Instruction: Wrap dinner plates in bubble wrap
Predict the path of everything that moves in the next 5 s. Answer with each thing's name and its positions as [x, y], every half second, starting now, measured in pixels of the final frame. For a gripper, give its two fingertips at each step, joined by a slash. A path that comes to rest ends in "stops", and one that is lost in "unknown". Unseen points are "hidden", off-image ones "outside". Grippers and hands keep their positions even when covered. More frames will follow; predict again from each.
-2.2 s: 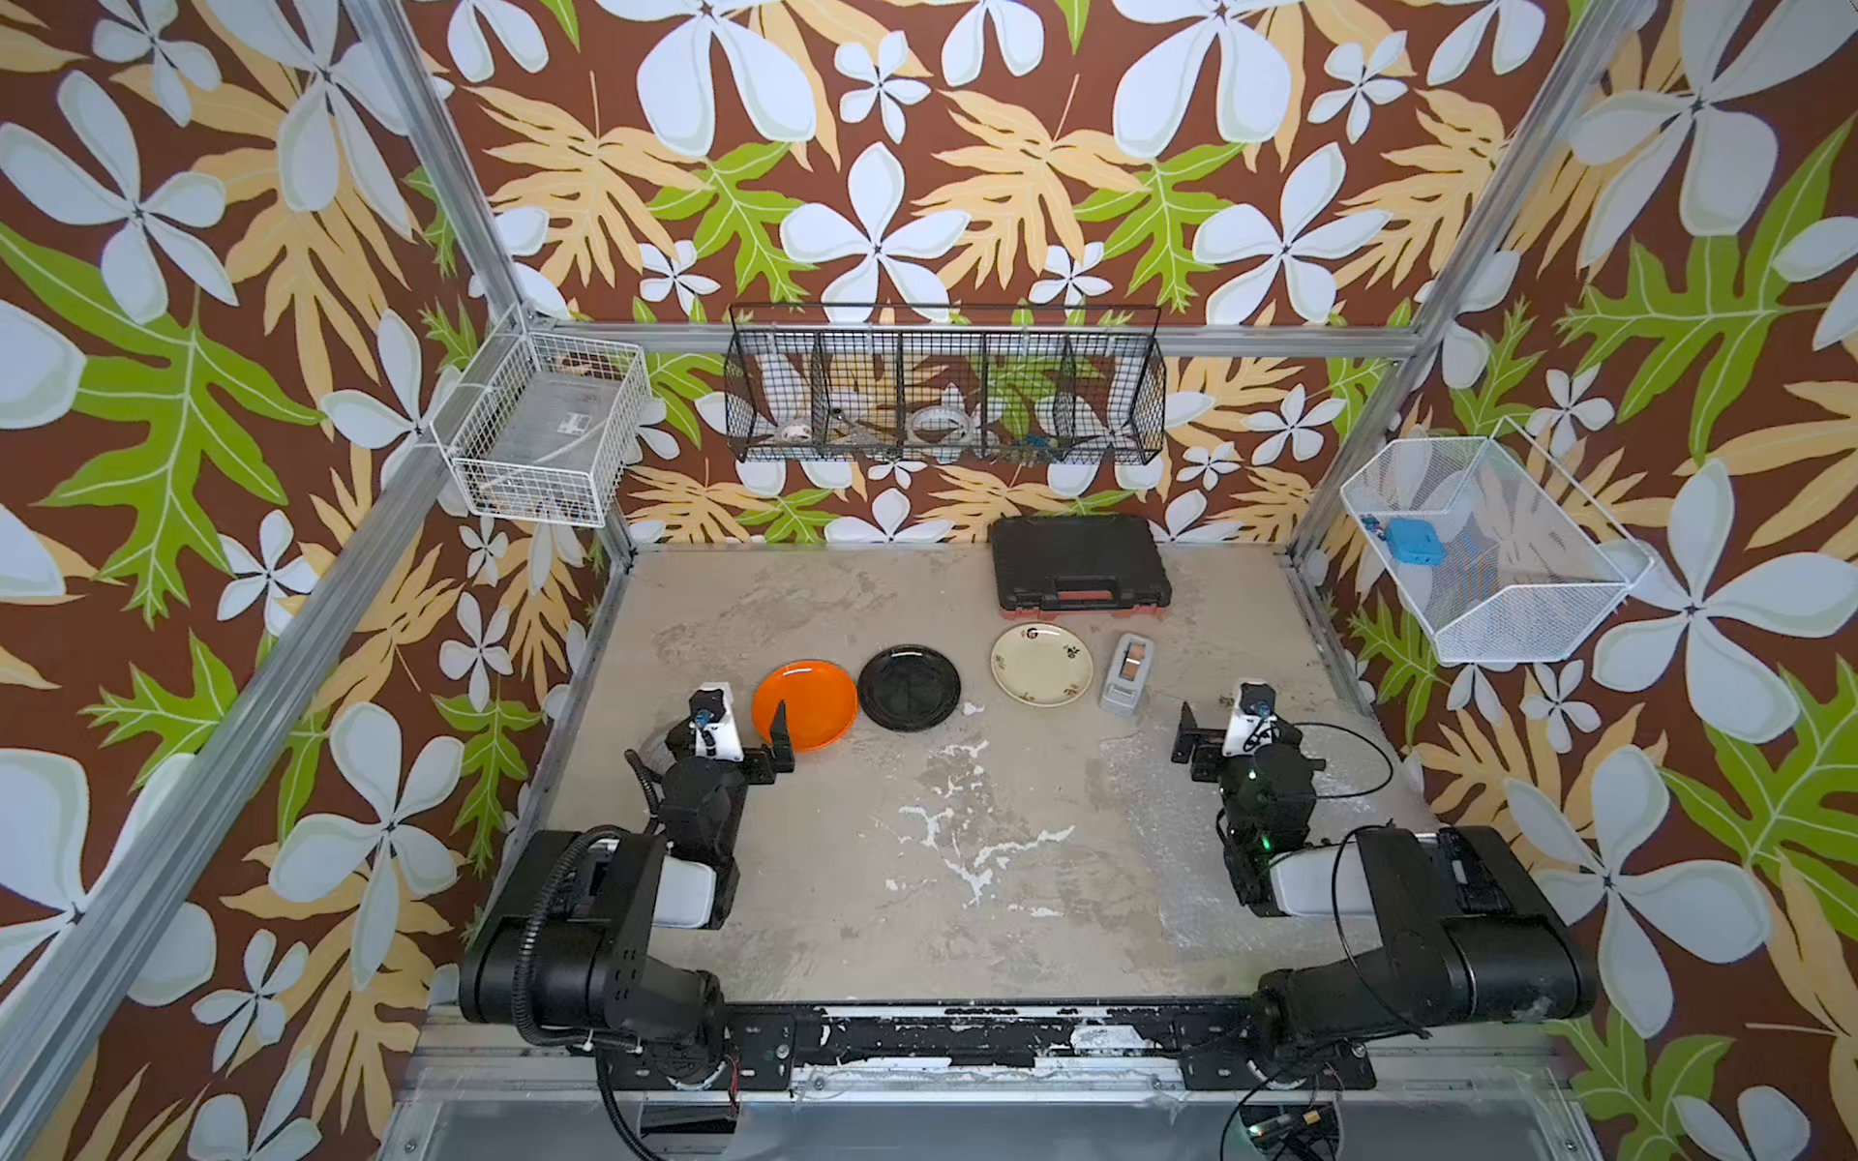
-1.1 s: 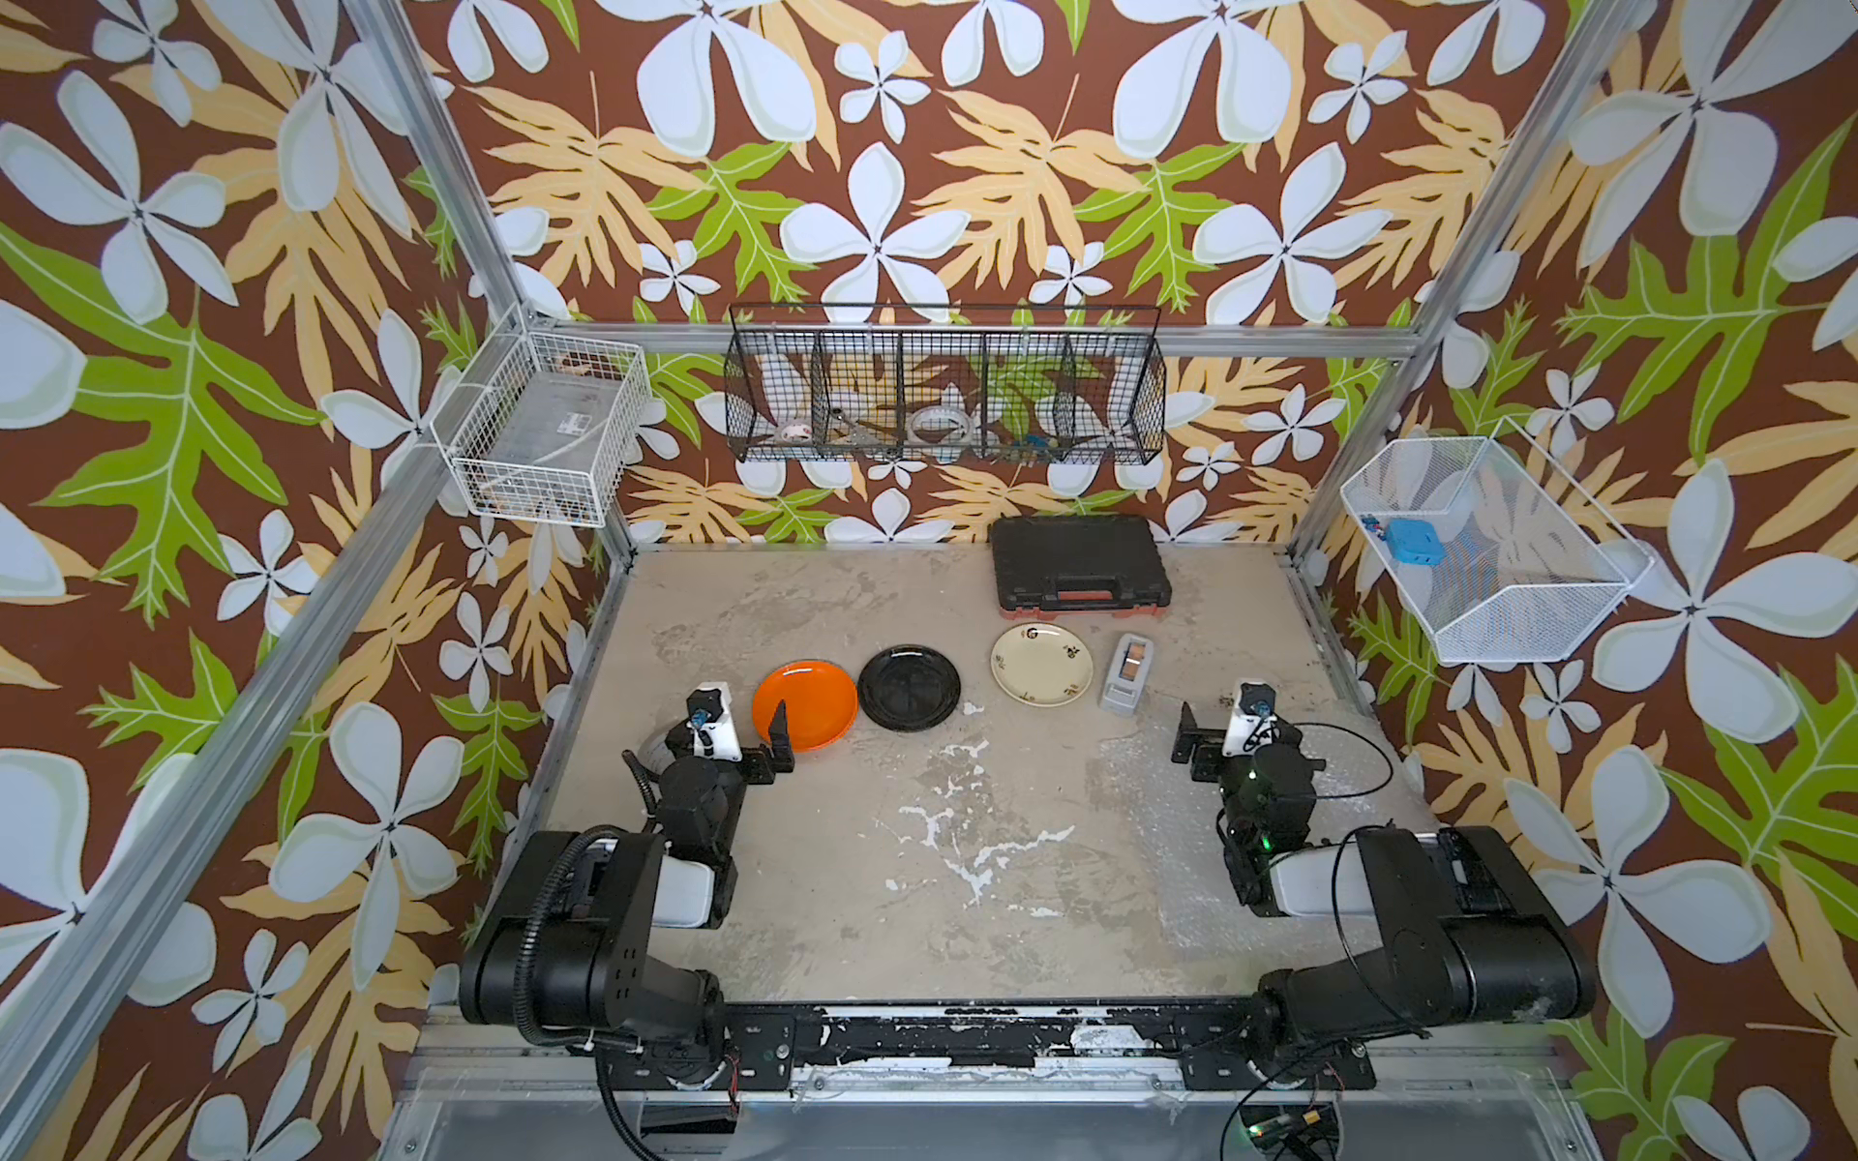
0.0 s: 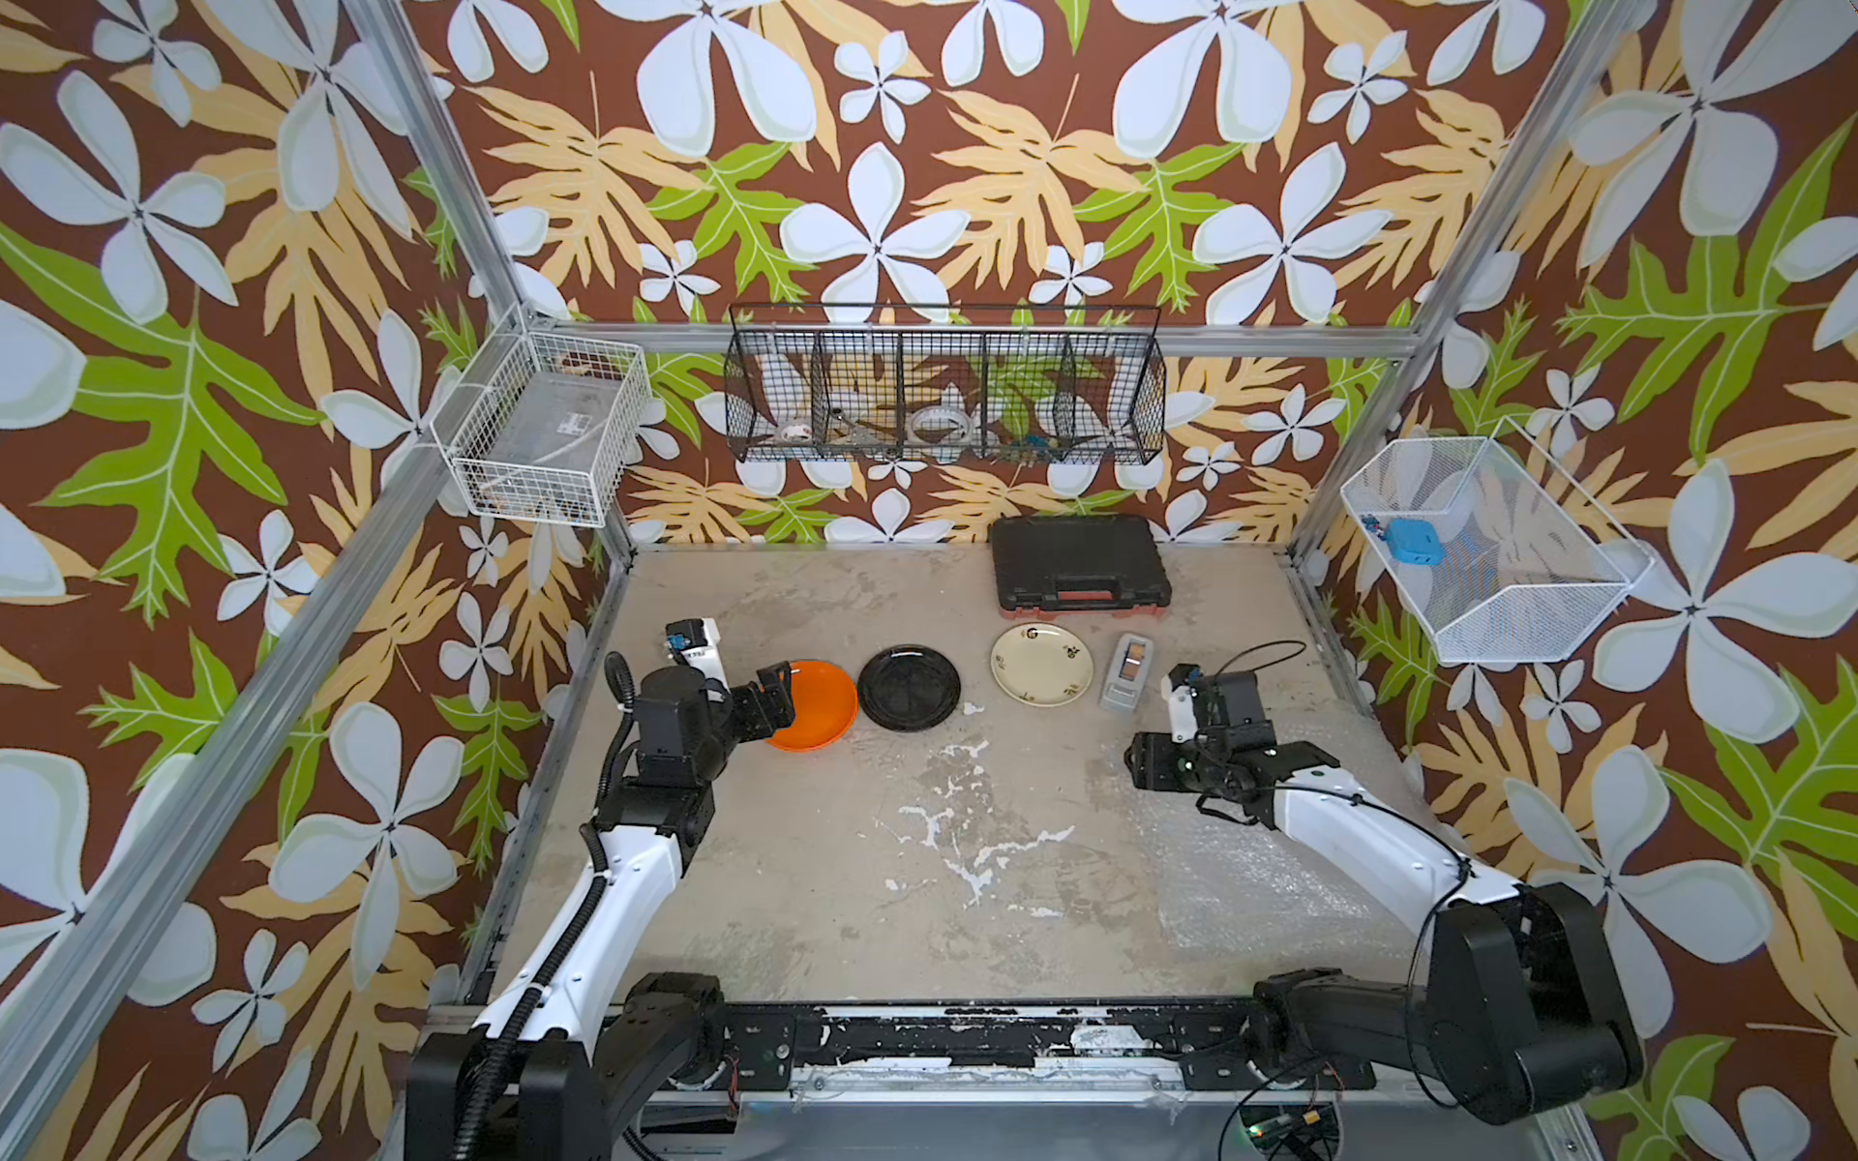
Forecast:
robot's left gripper: [726, 675]/[784, 662] [749, 695]/[803, 679] [752, 698]/[805, 682] [752, 699]/[805, 684] [751, 698]/[805, 682] [751, 697]/[805, 682] [770, 702]/[823, 689] stops
robot's right gripper: [1128, 755]/[1174, 757] [1120, 775]/[1153, 776] [1150, 755]/[1151, 755] [1098, 766]/[1133, 762] [1093, 753]/[1110, 751] [1164, 714]/[1166, 714] [1180, 710]/[1188, 710] [1143, 721]/[1185, 723] [1159, 719]/[1181, 721] [1193, 696]/[1200, 698] [1147, 706]/[1178, 710]

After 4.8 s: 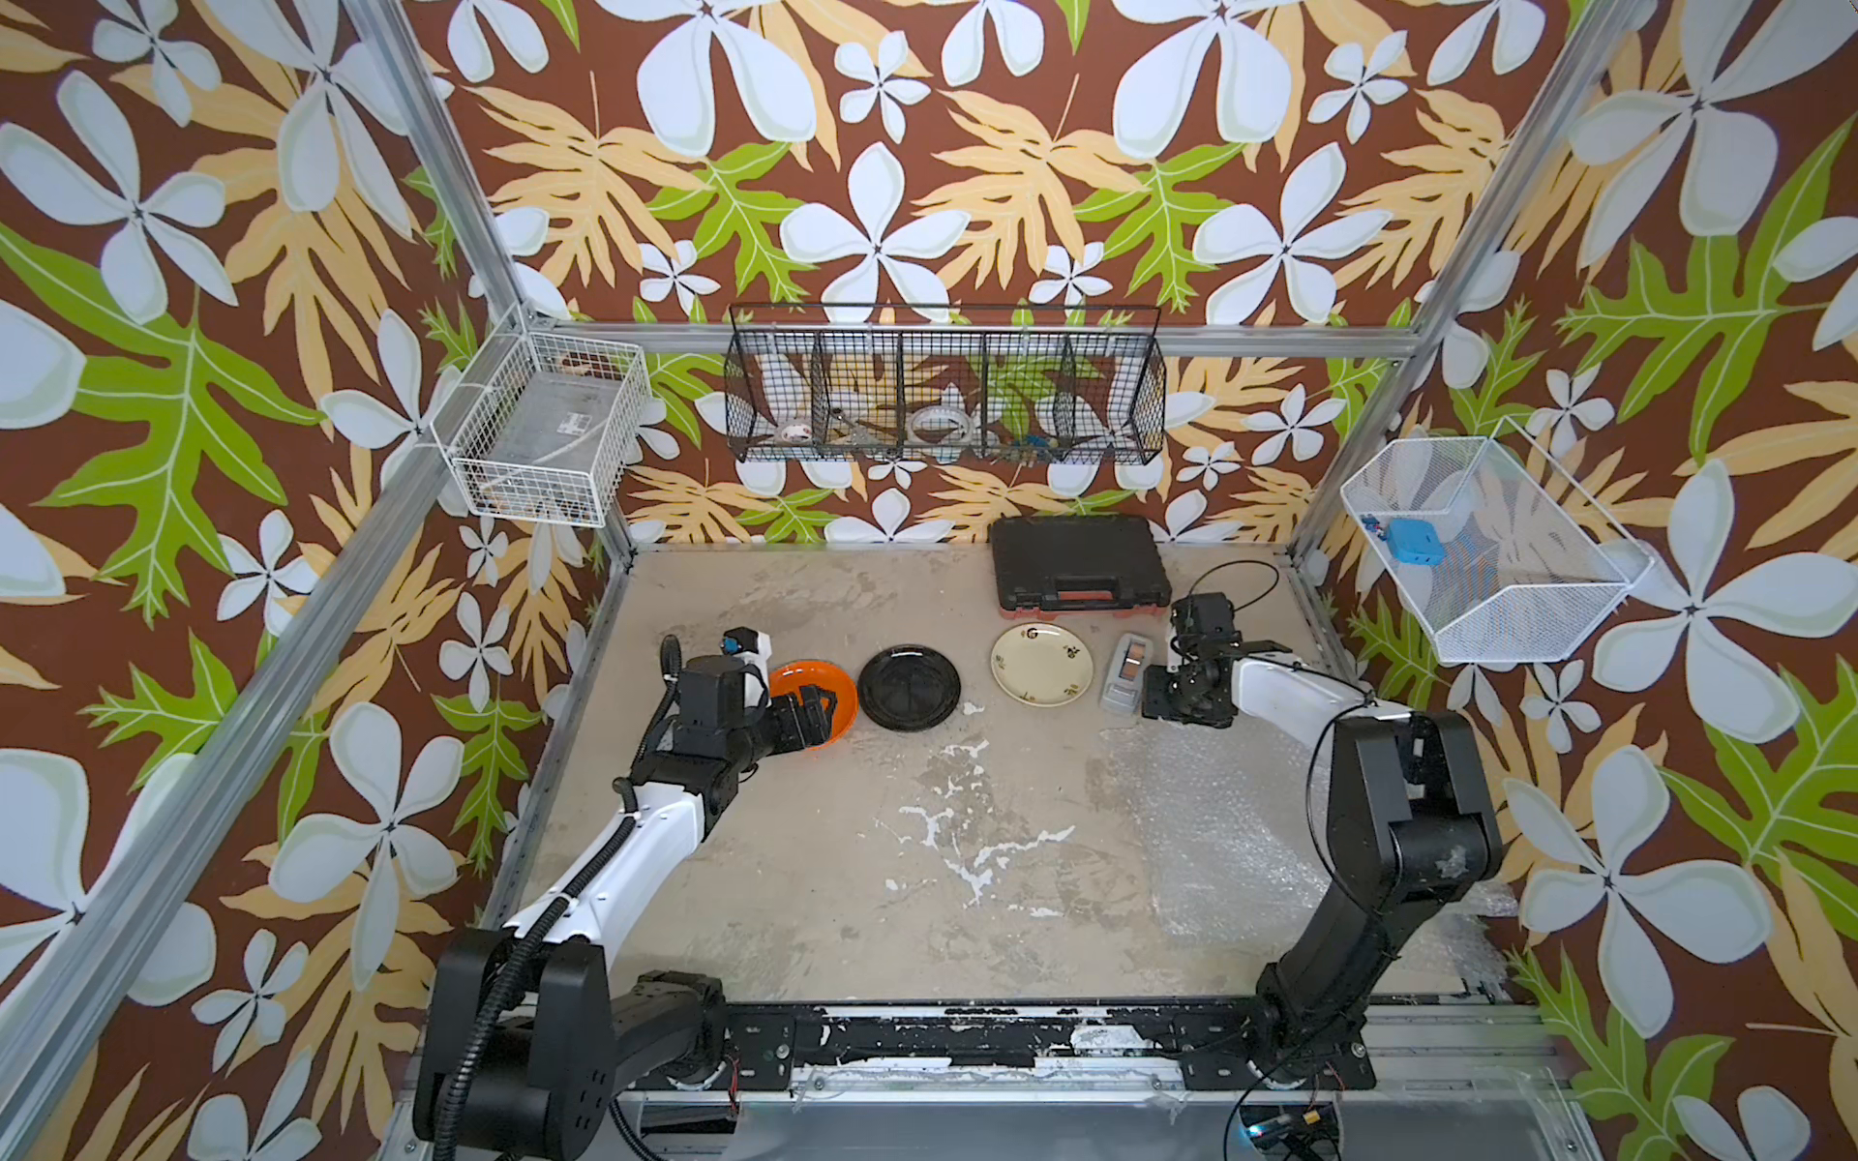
clear bubble wrap sheet: [1283, 824] [1228, 825] [1173, 826] [1118, 827] [1002, 846] [966, 843] [972, 835] [972, 834] [968, 836] [975, 850] [978, 854]
robot's left gripper: [781, 705]/[834, 694] [779, 707]/[832, 695] [779, 706]/[832, 695] [785, 702]/[839, 692] [772, 733]/[827, 720] [800, 783]/[854, 768] [809, 814]/[862, 796] [797, 838]/[846, 818] [797, 822]/[838, 807] [821, 793]/[856, 785] [832, 787]/[870, 778]
robot's right gripper: [1145, 702]/[1179, 706] [1172, 702]/[1173, 702] [1189, 681]/[1191, 681] [963, 764]/[965, 764] [824, 724]/[863, 730] [1072, 749]/[1109, 768] [1152, 755]/[1188, 790] [1100, 750]/[1141, 766] [1080, 802]/[1109, 810] [1103, 863]/[1113, 866] [1061, 790]/[1082, 798]

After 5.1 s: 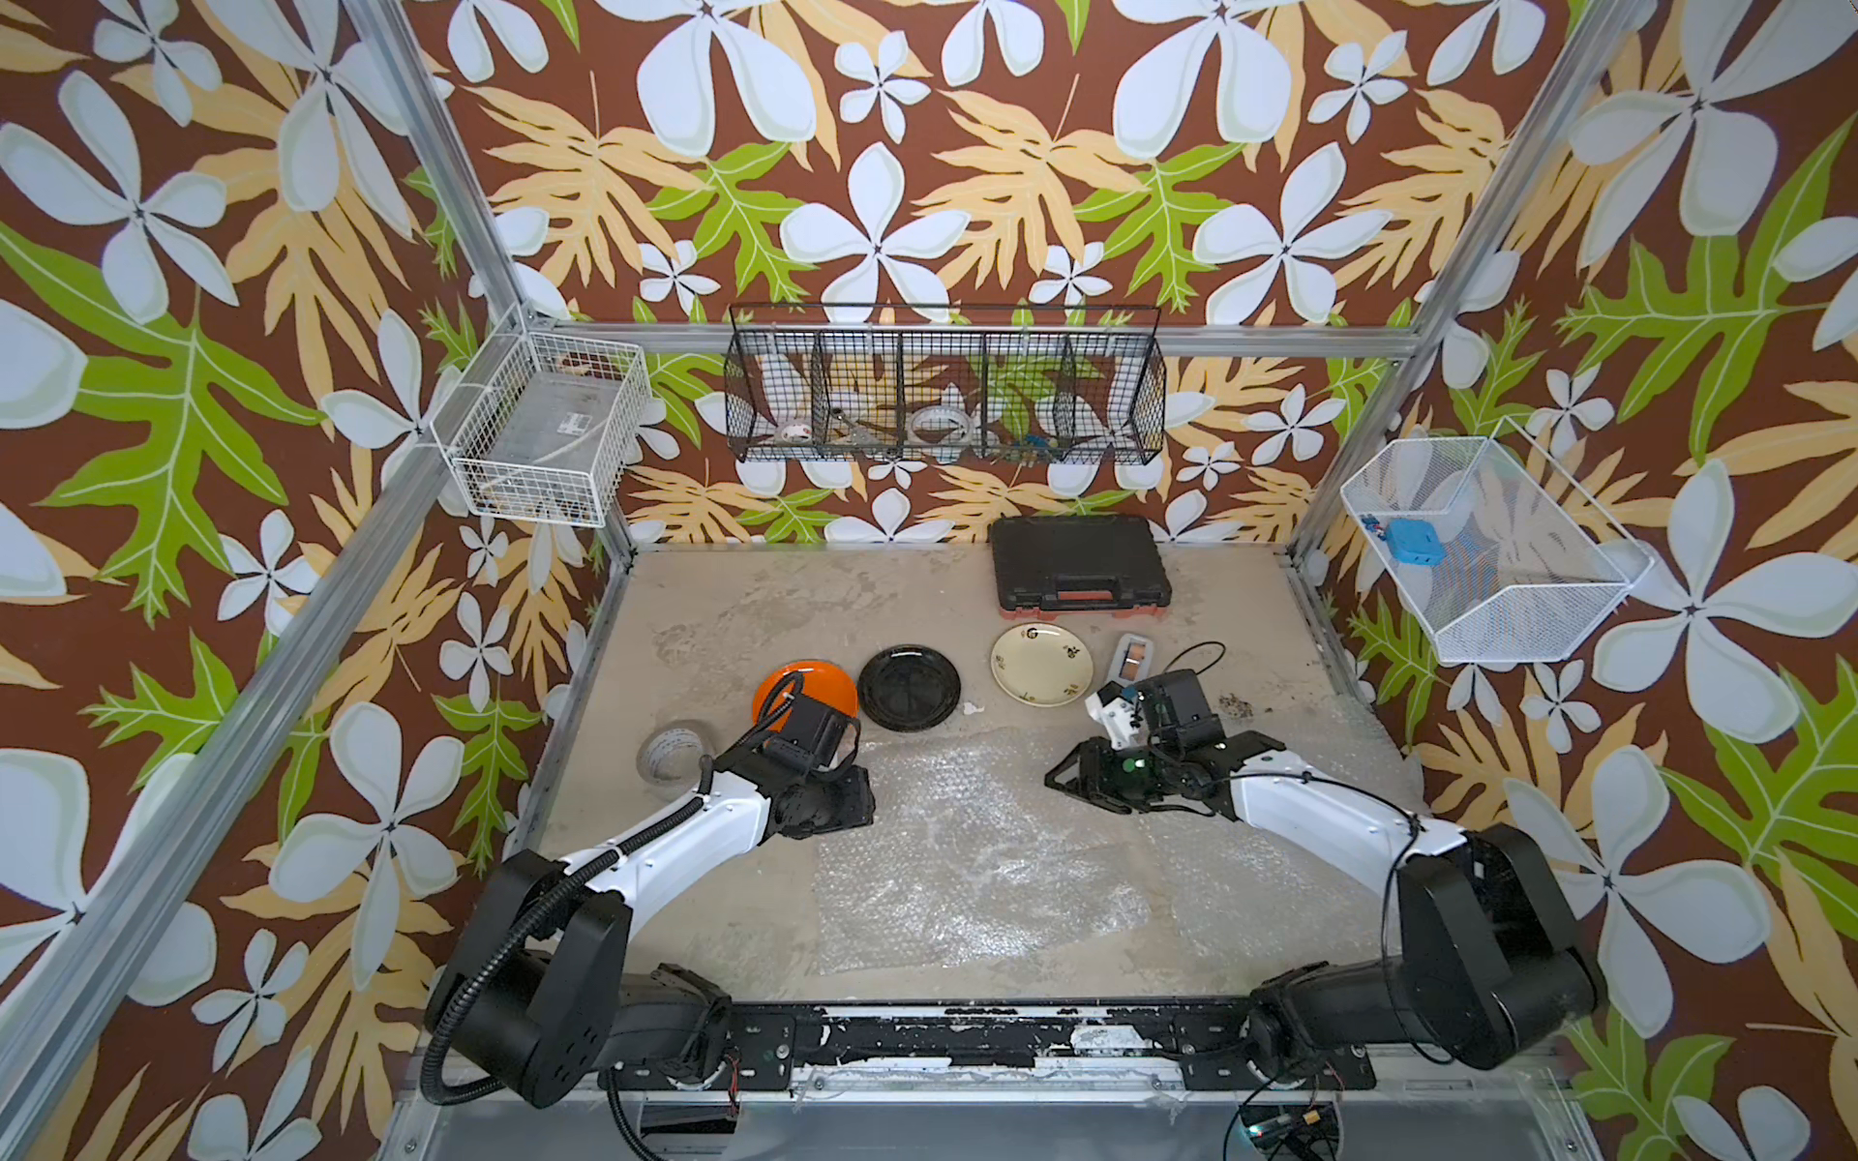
cream patterned plate: [1039, 665] [1039, 665] [1039, 664] [1038, 662] [1036, 661] [1036, 664] [1036, 678] [1035, 685] [1032, 686] [1029, 685] [1008, 757]
robot's right gripper: [1046, 781]/[1065, 790] [1059, 796]/[1079, 805] [1053, 697]/[1072, 712] [1057, 681]/[1070, 703] [1062, 687]/[1070, 701] [1077, 687]/[1077, 689] [1085, 713]/[1086, 714] [1086, 716]/[1100, 728] [1073, 702]/[1089, 716] [1071, 701]/[1075, 705] [1082, 734]/[1083, 734]

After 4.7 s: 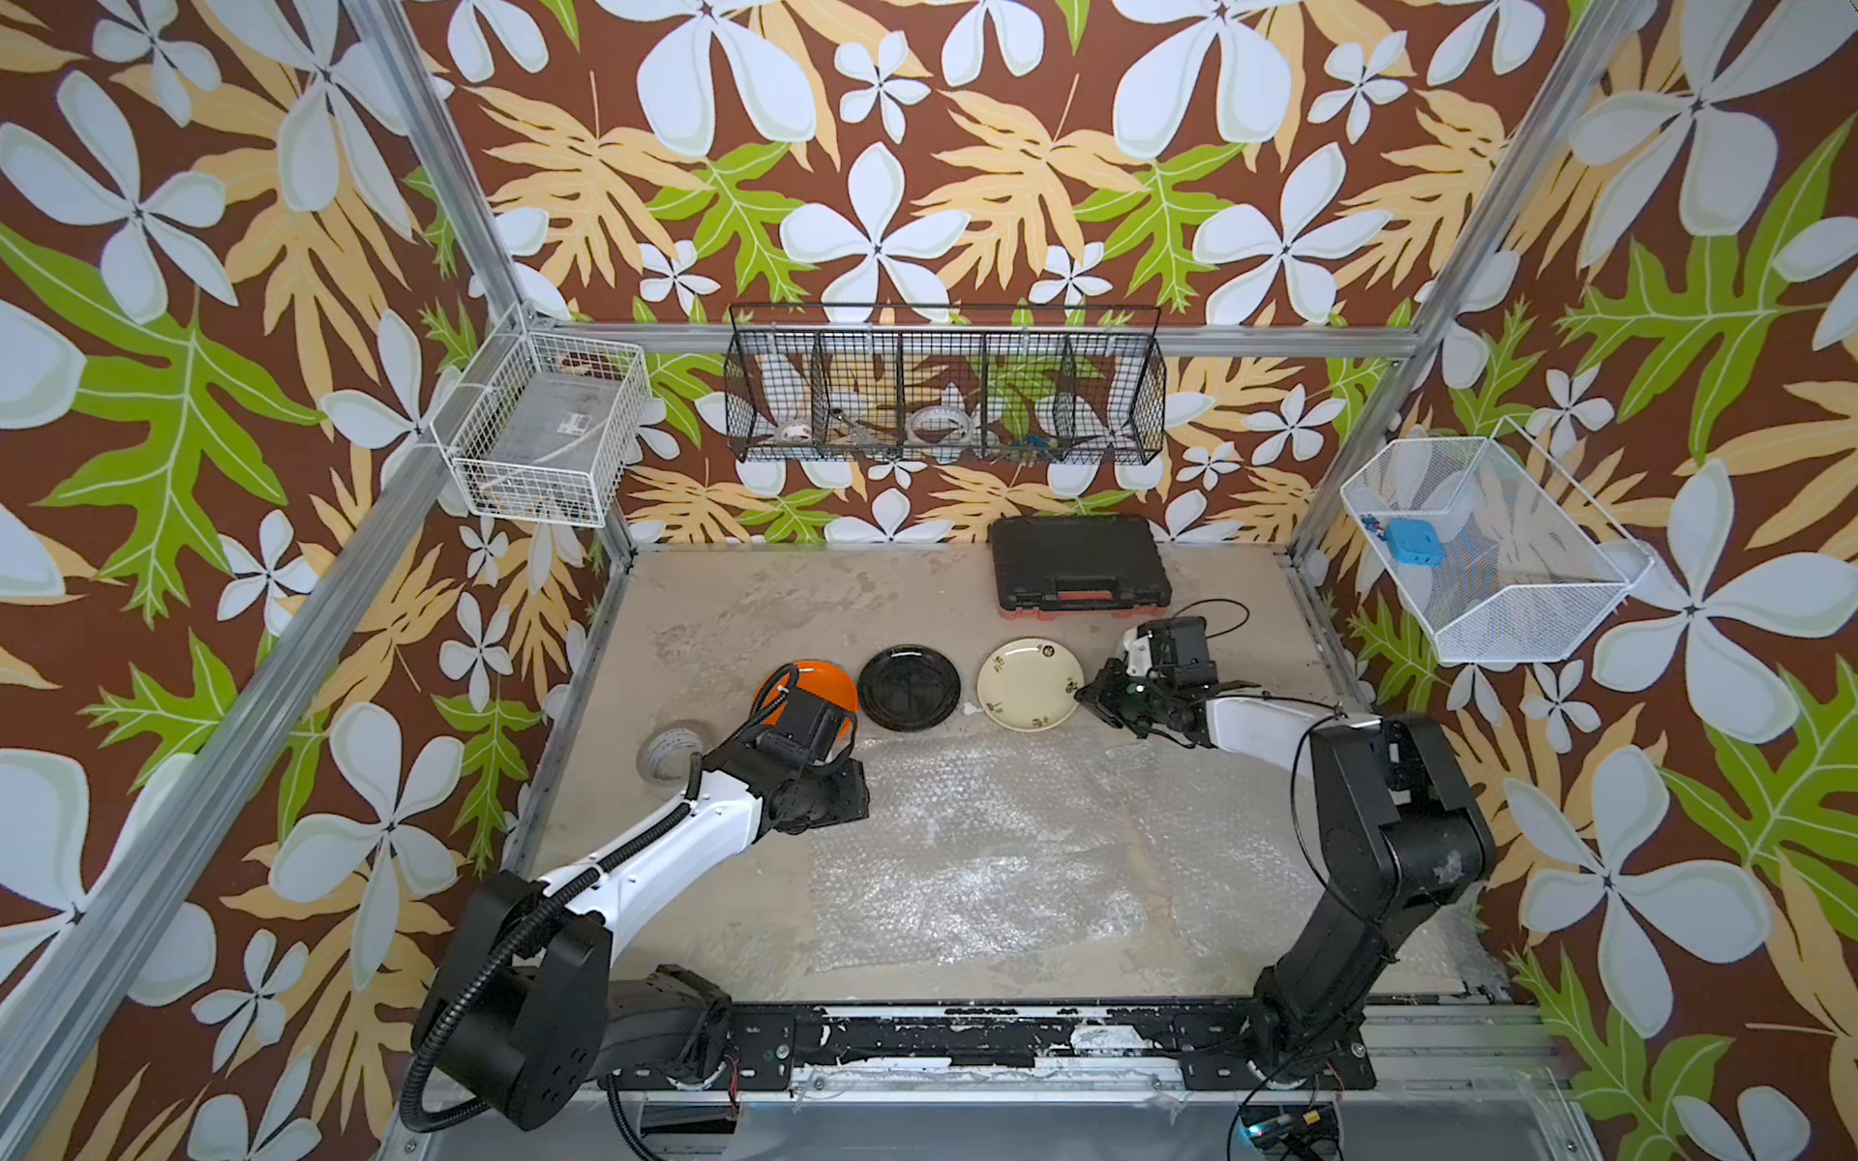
cream patterned plate: [1028, 682] [996, 807] [961, 842] [961, 840] [960, 841] [956, 854] [955, 843] [955, 835] stops
clear bubble wrap sheet: [978, 853] [978, 853] [978, 853] [976, 853] [975, 848] [973, 843] [971, 824] stops
robot's left gripper: [830, 804]/[869, 796] [827, 783]/[866, 775] [828, 832]/[865, 824] [839, 832]/[873, 823] [834, 885]/[867, 869] [804, 868]/[834, 850] [840, 811]/[863, 804] [931, 830]/[947, 830] [957, 875]/[964, 875] stops
robot's right gripper: [1077, 695]/[1078, 696] [1051, 801]/[1053, 802] [1017, 833]/[1019, 833] [1001, 809]/[1027, 798] [1023, 960]/[1017, 909] [1004, 933]/[1004, 930] [989, 884]/[989, 882] [994, 870]/[995, 869] [992, 867]/[994, 866] [1014, 818]/[1035, 808] [1012, 863]/[1029, 861]

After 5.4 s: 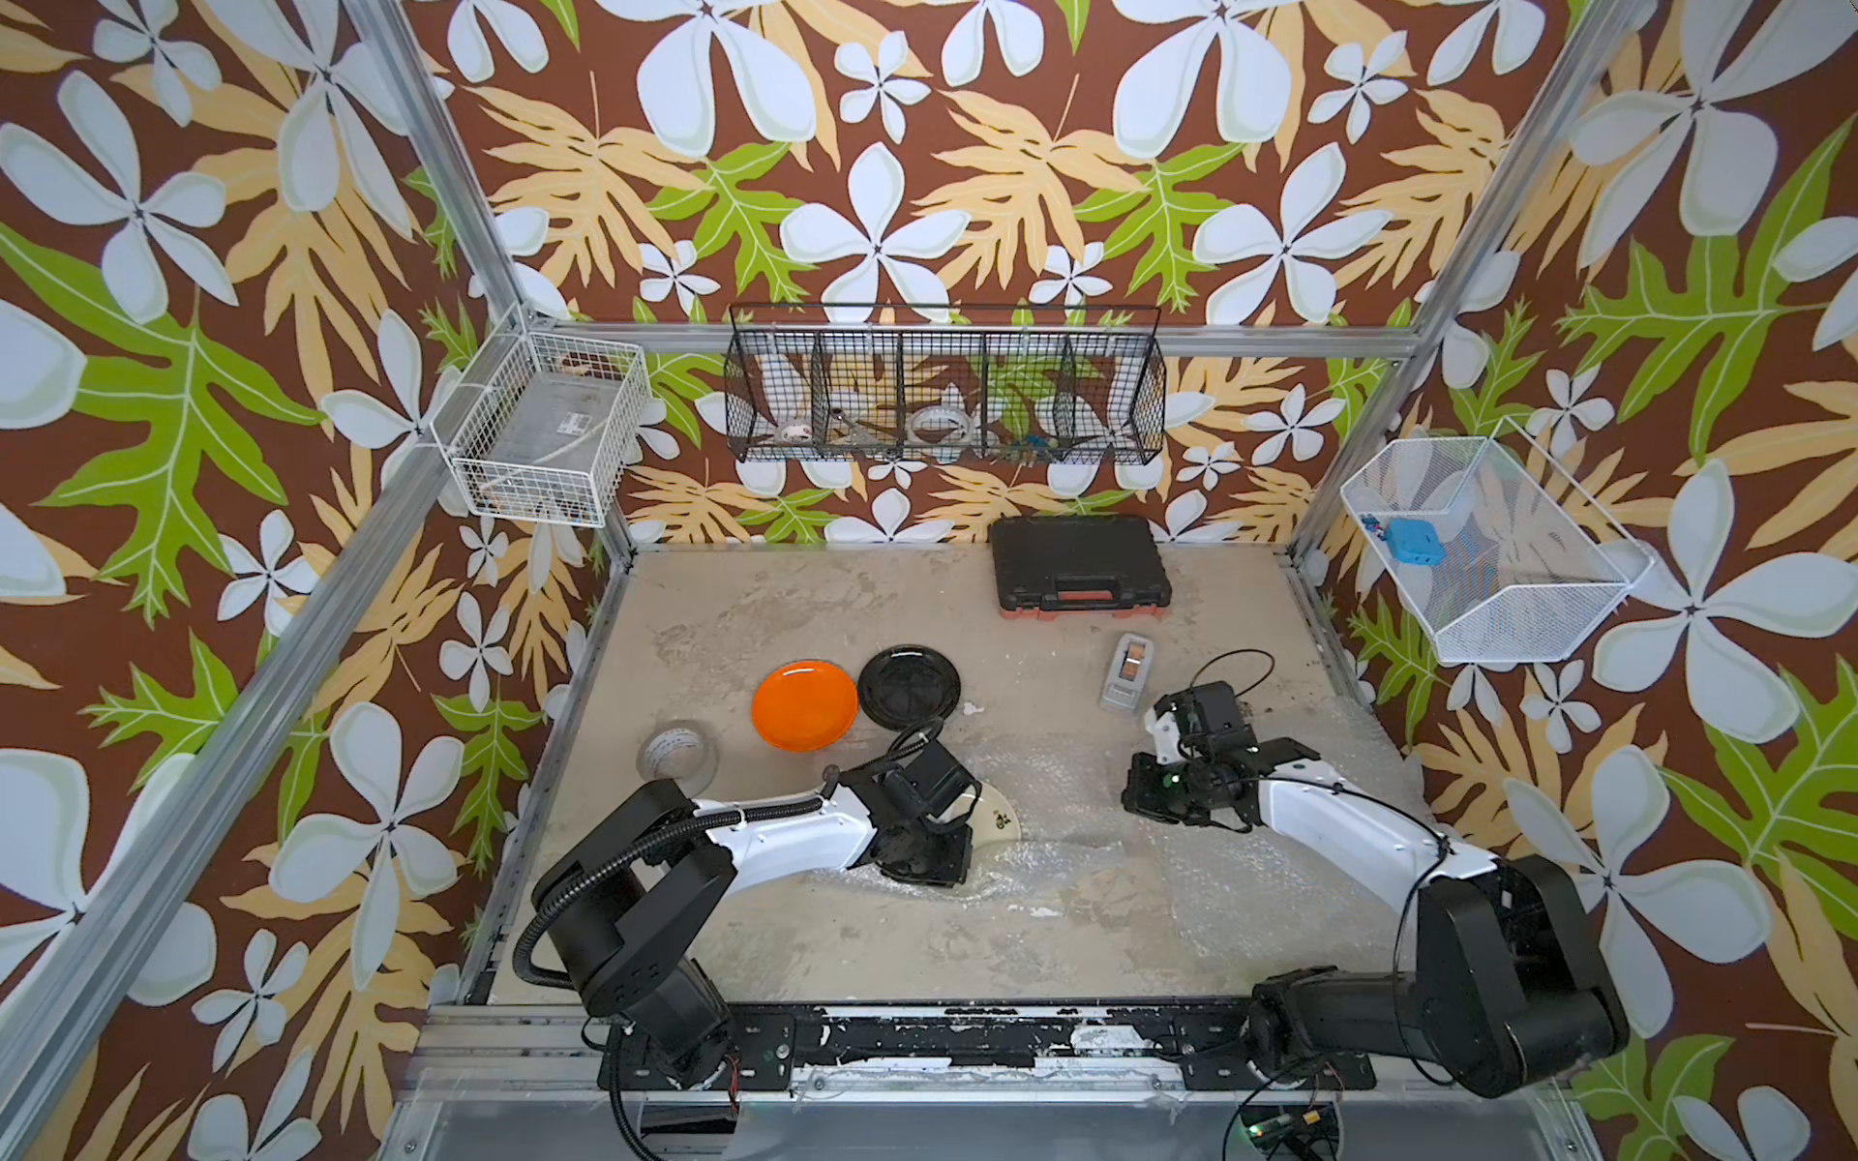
clear bubble wrap sheet: [978, 813] [978, 813] [978, 813] [978, 812] [975, 811] [973, 810] [960, 813] [939, 818] [931, 818] stops
robot's left gripper: [956, 871]/[963, 872] [959, 871]/[966, 872] [958, 872]/[965, 872] [958, 872]/[965, 872] [960, 872]/[967, 873] [960, 872]/[966, 872] [971, 873]/[974, 873] [936, 837]/[941, 837] [937, 863]/[939, 863] [949, 801]/[951, 801] [944, 854]/[946, 854]
robot's right gripper: [1119, 800]/[1120, 800] [1042, 875]/[1049, 875] [1097, 848]/[1103, 850] [1124, 809]/[1155, 824] [1106, 863]/[1139, 892] [1110, 845]/[1112, 846] [1016, 843]/[1017, 844] [983, 842]/[985, 843] [945, 866]/[947, 867] stops

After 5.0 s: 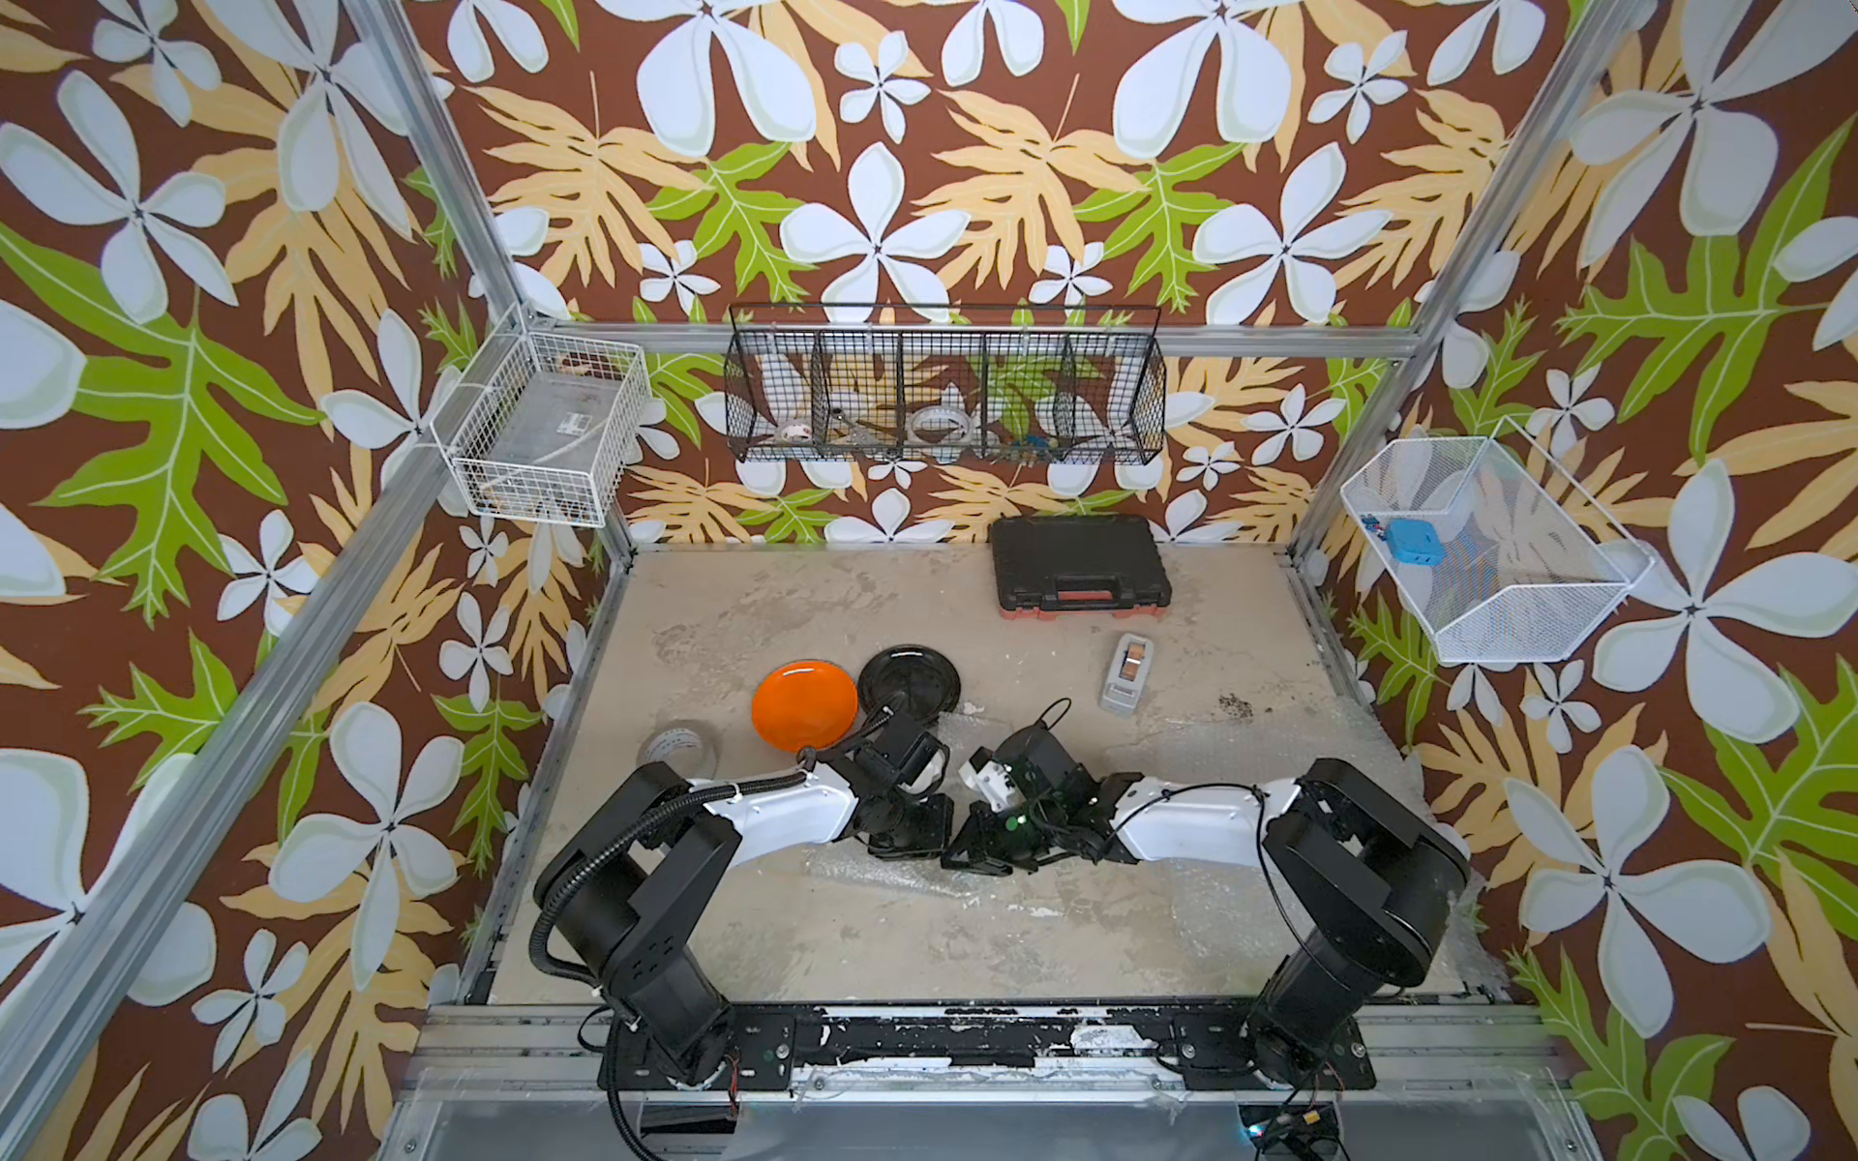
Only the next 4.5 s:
cream patterned plate: [932, 819] [932, 819] [933, 819] [937, 822] [945, 825] [954, 829] stops
clear bubble wrap sheet: [920, 816] [926, 816] [927, 819] [931, 824] [941, 824] [951, 824] stops
robot's left gripper: [944, 854]/[946, 854] [949, 849]/[950, 849] [941, 847]/[941, 847] [926, 840]/[927, 840] [938, 768]/[946, 769] [931, 876]/[939, 876] [947, 866]/[952, 865] stops
robot's right gripper: [940, 863]/[943, 864] [967, 813]/[977, 815] [972, 891]/[979, 891] [965, 870]/[969, 870] [967, 853]/[968, 853] [966, 841]/[968, 841] [1033, 777]/[1055, 789] [1056, 753]/[1073, 766] [1056, 738]/[1058, 739] [1046, 757]/[1070, 774]

